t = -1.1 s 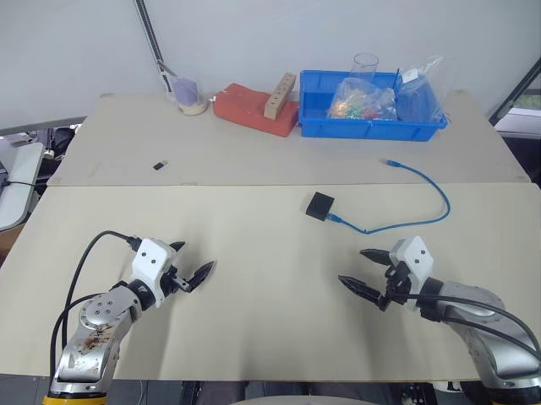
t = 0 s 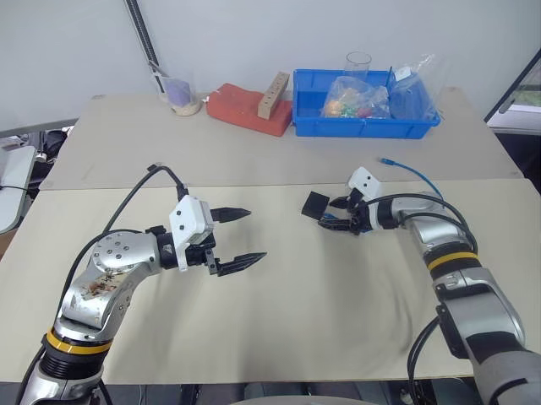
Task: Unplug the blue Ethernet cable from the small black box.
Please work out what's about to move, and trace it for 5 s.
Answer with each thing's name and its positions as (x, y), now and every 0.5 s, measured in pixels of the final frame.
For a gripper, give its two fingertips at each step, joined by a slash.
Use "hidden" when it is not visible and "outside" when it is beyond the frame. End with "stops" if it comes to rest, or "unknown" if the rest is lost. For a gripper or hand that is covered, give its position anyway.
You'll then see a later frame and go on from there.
small black box: (319, 206) (317, 207) (280, 197) (273, 200) (273, 208) (277, 217) (280, 219) (278, 221) (264, 222) (253, 217) (232, 202)
blue Ethernet cable: (406, 207) (404, 206) (379, 198) (372, 198) (370, 201) (372, 205) (372, 207) (377, 209) (397, 214) (402, 218) (402, 220)
left gripper: (251, 212)/(267, 253) (243, 202)/(262, 237) (254, 194)/(270, 208) (265, 198)/(276, 208) (271, 207)/(276, 215) (275, 215)/(279, 224) (277, 217)/(281, 227) (275, 218)/(279, 228) (261, 219)/(265, 229) (251, 215)/(255, 224) (231, 199)/(240, 207)
right gripper: (328, 203)/(318, 222) (327, 213)/(325, 219) (296, 197)/(297, 208) (289, 199)/(290, 208) (296, 192)/(296, 222) (299, 198)/(297, 235) (296, 214)/(295, 236) (303, 227)/(301, 234) (330, 236)/(328, 245) (323, 225)/(317, 250) (313, 190)/(292, 219)

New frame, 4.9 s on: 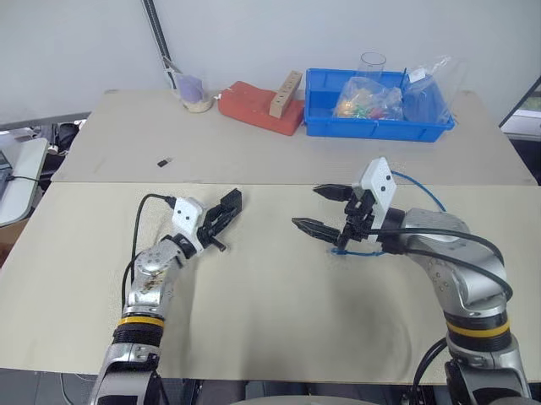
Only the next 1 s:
left gripper: (232, 200)/(238, 207) (227, 197)/(244, 208) (188, 214)/(212, 239)
right gripper: (312, 189)/(292, 219) (320, 192)/(296, 219) (347, 191)/(323, 219)

